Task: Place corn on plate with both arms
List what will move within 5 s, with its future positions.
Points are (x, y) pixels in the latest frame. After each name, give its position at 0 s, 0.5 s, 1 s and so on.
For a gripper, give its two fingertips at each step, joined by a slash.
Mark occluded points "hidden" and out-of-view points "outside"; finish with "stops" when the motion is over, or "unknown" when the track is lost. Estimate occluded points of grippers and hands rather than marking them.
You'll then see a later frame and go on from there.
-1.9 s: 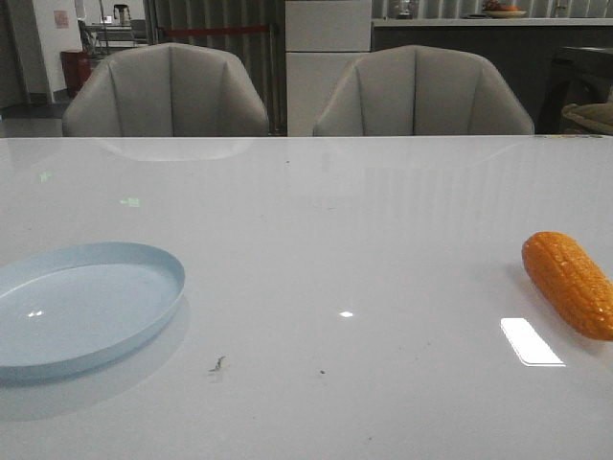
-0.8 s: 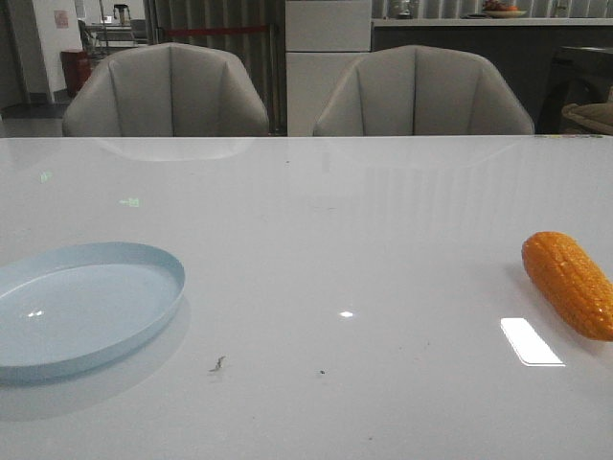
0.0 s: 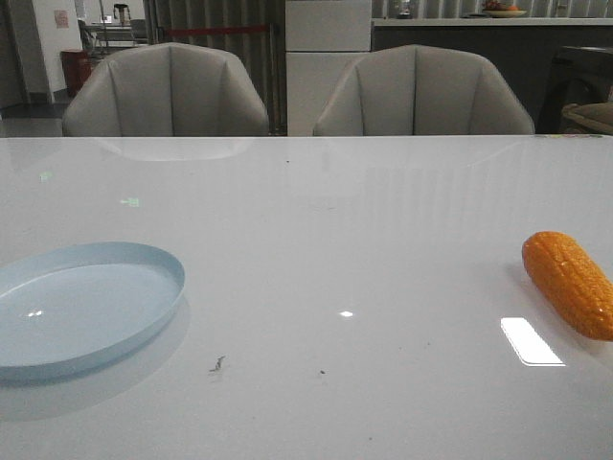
light blue plate: (69, 310) (69, 310) (69, 310) (69, 310) (69, 310) (69, 310) (69, 310) (71, 307) (134, 260) (256, 216) (302, 230)
robot's left gripper: outside outside outside outside outside outside outside outside (28, 265)/(42, 261) (175, 194)/(186, 191) (224, 248)/(235, 245)

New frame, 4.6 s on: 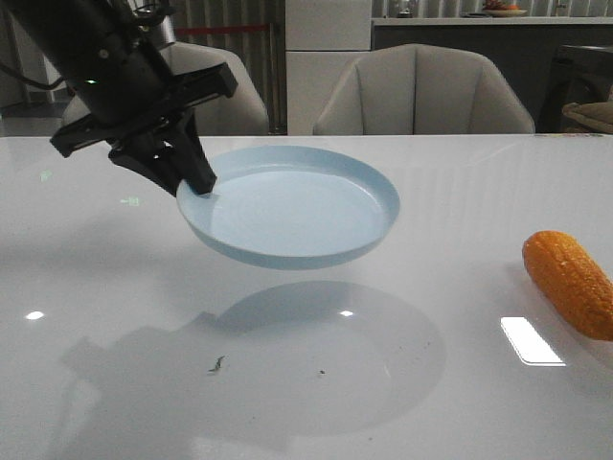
light blue plate: (288, 207) (306, 238) (324, 268) (335, 287) stops
orange corn cob: (574, 286) (574, 286) (574, 286) (574, 286) (574, 286) (574, 286) (574, 286) (574, 286) (575, 285) (556, 270) (453, 218)
robot's left gripper: (192, 197)/(204, 194) (225, 270)/(236, 266) (236, 269)/(250, 263) (222, 252)/(262, 237) outside outside outside stops
robot's right gripper: outside outside outside outside outside outside (597, 117)/outside (557, 221)/outside (540, 264)/(597, 273) (534, 260)/(585, 264) (389, 180)/(427, 181)

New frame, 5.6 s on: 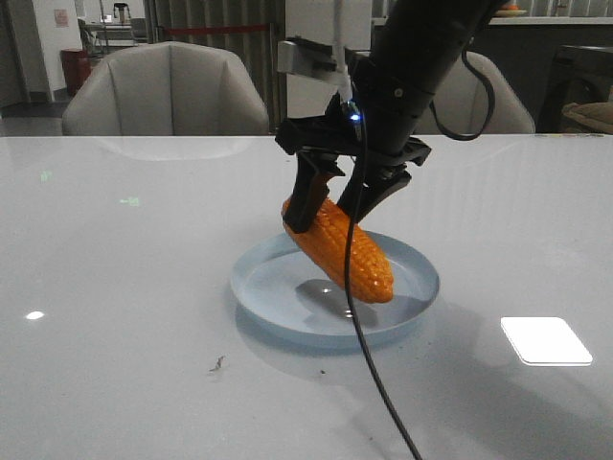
orange corn cob: (338, 249) (335, 266) (333, 275) stops
robot's right gripper: (297, 230)/(336, 229) (281, 218)/(330, 219) (262, 102)/(312, 116) outside outside outside outside stops

